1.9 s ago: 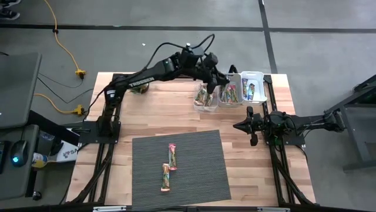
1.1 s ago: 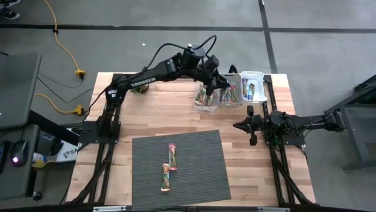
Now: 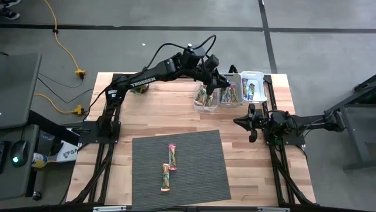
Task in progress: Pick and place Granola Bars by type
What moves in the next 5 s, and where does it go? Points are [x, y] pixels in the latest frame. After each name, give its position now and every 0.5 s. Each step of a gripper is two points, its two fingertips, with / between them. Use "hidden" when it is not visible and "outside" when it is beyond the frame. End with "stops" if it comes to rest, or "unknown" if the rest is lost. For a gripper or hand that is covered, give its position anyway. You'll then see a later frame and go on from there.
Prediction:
blue granola bar: [224, 92] [224, 92] [223, 98] [222, 98] [222, 98] [222, 98] [222, 98] [222, 98] [223, 97] [223, 95] [232, 78]
robot's left gripper: [230, 82]/[230, 85] [230, 82]/[230, 85] [229, 90]/[229, 93] [229, 90]/[229, 93] [229, 90]/[229, 93] [229, 90]/[229, 93] [229, 90]/[229, 93] [229, 90]/[229, 93] [232, 86]/[230, 94] [231, 53]/[233, 66] [205, 51]/[211, 61]
robot's right gripper: [233, 121]/[233, 121] [236, 110]/[238, 104] [224, 106]/[224, 99] [219, 103]/[219, 95] [214, 104]/[213, 97] [214, 102]/[213, 97] [214, 101]/[213, 98] [214, 100]/[213, 98] [214, 101]/[213, 99] [214, 101]/[213, 99] [220, 81]/[220, 79]

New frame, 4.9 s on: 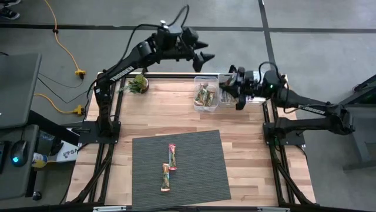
blue granola bar: [227, 84] [252, 52] [255, 58] [251, 75] [248, 91] stops
robot's left gripper: [208, 46]/[214, 56] [187, 55]/[196, 64] [170, 53]/[181, 62] [148, 39]/[160, 47] [149, 43]/[160, 52] [149, 44]/[160, 53] [150, 44]/[160, 53] [154, 48]/[163, 57] [162, 54]/[170, 63] [168, 54]/[177, 63] [173, 58]/[182, 67]
robot's right gripper: [218, 87]/[218, 86] [243, 51]/[244, 51] [249, 63]/[251, 63] [247, 79]/[249, 79] [247, 89]/[248, 89] [245, 88]/[250, 88] [245, 75]/[250, 75] [252, 74]/[253, 74] [254, 87]/[254, 87] [257, 88]/[257, 88] [259, 99]/[259, 99]

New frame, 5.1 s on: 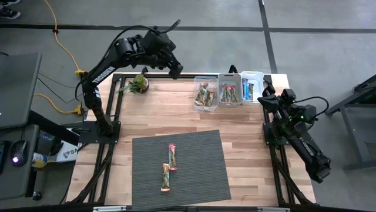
robot's left gripper: [173, 59]/[182, 67] [177, 57]/[187, 65] [176, 55]/[186, 63] [179, 56]/[188, 64] [179, 56]/[188, 64] [177, 60]/[186, 69] [175, 89]/[185, 97] [163, 120]/[175, 125] [155, 142]/[169, 144] [156, 152]/[168, 154] [168, 153]/[179, 154]
robot's right gripper: [259, 99]/[259, 99] [254, 88]/[254, 88] [250, 93]/[250, 93] [242, 105]/[242, 105] [237, 118]/[237, 118] [236, 124]/[236, 124] stops

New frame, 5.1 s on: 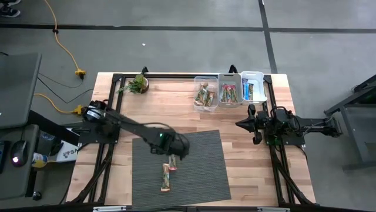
pink granola bar: [172, 157] [172, 157] [173, 157] [173, 158] [173, 158] [174, 158] [173, 155] [176, 155] [189, 150] [210, 130] [226, 105]
robot's left gripper: [169, 151]/[181, 151] [168, 156]/[179, 156] [168, 161]/[180, 161] [168, 160]/[180, 161] [170, 160]/[178, 161] [171, 161]/[177, 161] [171, 158]/[176, 158] [174, 157]/[177, 158] [188, 151]/[191, 152] [207, 135]/[210, 137] [232, 115]/[234, 118]

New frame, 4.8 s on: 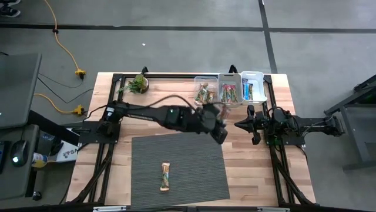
pink granola bar: [223, 117] [229, 88] [232, 70] [231, 71] [229, 80] [228, 82] [229, 87] [230, 90] [230, 91] stops
robot's left gripper: [223, 122]/[226, 124] [237, 96]/[240, 100] [233, 66]/[235, 67] [234, 74]/[236, 74] [230, 83]/[232, 82] [227, 84]/[229, 83] [228, 88]/[230, 88] [228, 91]/[230, 91] [226, 93]/[231, 92] [226, 92]/[232, 92] [228, 80]/[234, 80]

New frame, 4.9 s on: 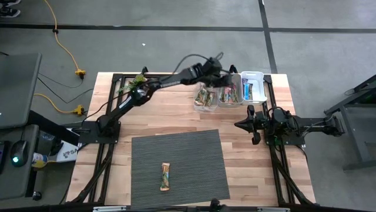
robot's left gripper: [228, 85]/[233, 84] [230, 76]/[233, 77] [198, 96]/[199, 100] [159, 96]/[164, 102] [143, 112]/[149, 115] [139, 152]/[148, 152] [149, 168]/[159, 168] [158, 175]/[168, 175] [161, 182]/[171, 182] [161, 184]/[170, 184] [164, 184]/[168, 185]

